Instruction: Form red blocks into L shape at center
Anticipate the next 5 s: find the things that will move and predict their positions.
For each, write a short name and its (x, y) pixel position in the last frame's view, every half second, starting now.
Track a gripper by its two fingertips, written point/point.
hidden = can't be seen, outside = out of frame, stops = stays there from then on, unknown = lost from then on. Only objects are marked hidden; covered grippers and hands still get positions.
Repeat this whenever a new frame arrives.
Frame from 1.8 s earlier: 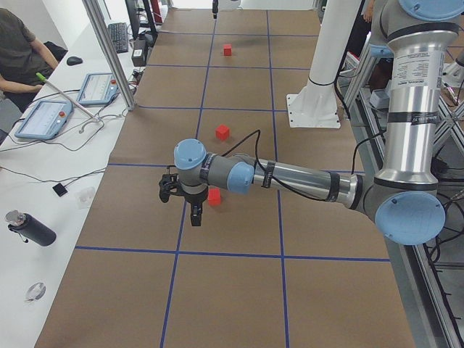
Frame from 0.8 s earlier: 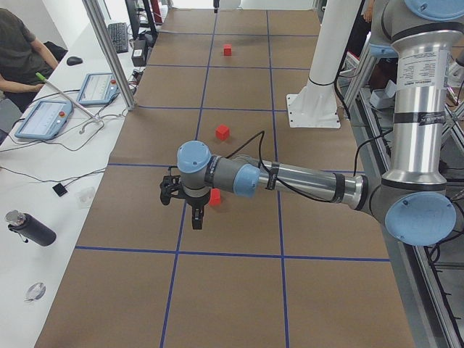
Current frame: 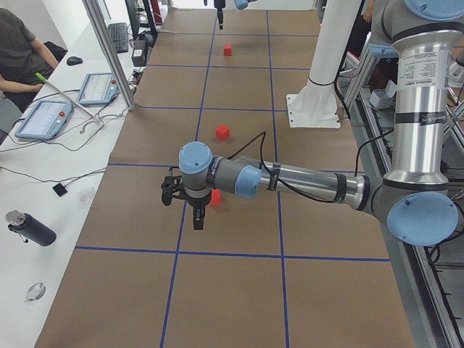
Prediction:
red cube: (227, 50) (227, 50) (227, 50) (226, 50) (224, 51) (224, 53) (226, 72) (229, 91) (232, 101) (234, 105) (235, 106)
robot's right gripper: (220, 29)/(219, 24) (226, 41)/(225, 36) (228, 46)/(226, 40) (227, 50)/(226, 44) (226, 51)/(225, 48) (222, 52)/(222, 49) (222, 71)/(223, 68) (227, 94)/(229, 90) (229, 104)/(231, 99) (232, 107)/(233, 102) (234, 108)/(234, 103)

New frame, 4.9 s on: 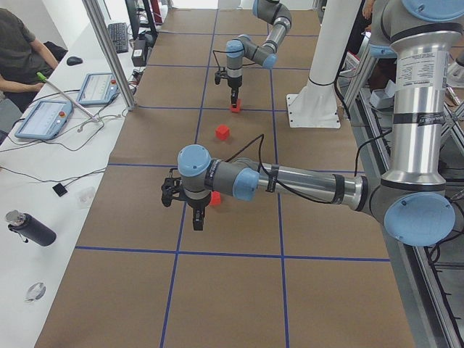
red cube: (223, 132) (223, 132) (223, 132) (223, 132) (223, 132) (223, 132) (223, 132) (222, 132) (222, 132) (221, 129) (219, 117)
robot's left gripper: (200, 226)/(202, 203) (200, 226)/(202, 203) (199, 223)/(202, 200) (200, 202)/(202, 180) (205, 157)/(206, 140) (214, 134)/(220, 121) (219, 135)/(228, 124) (218, 135)/(228, 126) (217, 135)/(225, 127) (218, 132)/(223, 126) (217, 119)/(220, 112)
robot's right gripper: (233, 108)/(234, 103) (233, 108)/(234, 103) (232, 108)/(234, 99) (227, 90)/(229, 82) (224, 71)/(225, 64) (223, 68)/(224, 60) stops

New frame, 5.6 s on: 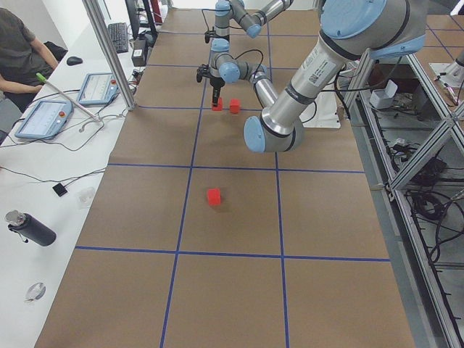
red cube: (217, 104) (222, 103) (225, 103) (225, 104) (226, 105) stops
robot's left gripper: (215, 105)/(216, 99) (221, 105)/(222, 99) (223, 106)/(224, 100) (223, 107)/(224, 101) (224, 107)/(225, 101) (225, 107)/(226, 101) (226, 107)/(227, 101) (227, 108)/(227, 102) (227, 109)/(229, 99) (227, 108)/(229, 97) (219, 139)/(222, 126)

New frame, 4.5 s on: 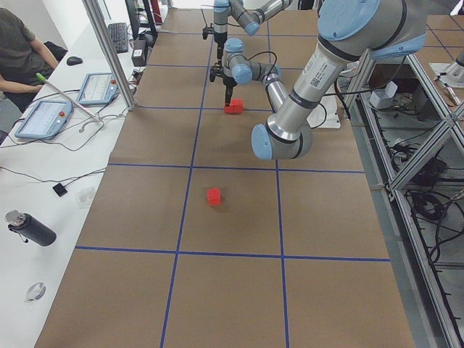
red cube: (214, 196) (214, 196) (214, 196) (214, 196) (214, 196) (214, 196) (214, 196) (211, 181) (209, 166) (209, 151) (214, 134)
robot's left gripper: (227, 108)/(229, 96) (219, 137)/(222, 124) (210, 173)/(213, 159) (208, 199)/(208, 183) (209, 207)/(207, 189) (208, 206)/(206, 189) (208, 202)/(207, 192) (208, 195)/(207, 184) (206, 179)/(203, 169) (208, 154)/(202, 146) (218, 127)/(210, 124)

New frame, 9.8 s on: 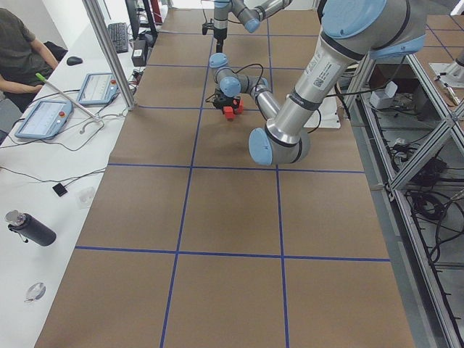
robot's left gripper: (234, 114)/(224, 114) (233, 114)/(223, 114) (233, 115)/(223, 115) (233, 115)/(224, 115) (234, 114)/(224, 114) (234, 114)/(224, 114) (237, 111)/(221, 110) (241, 113)/(226, 110) (249, 120)/(233, 118) stops

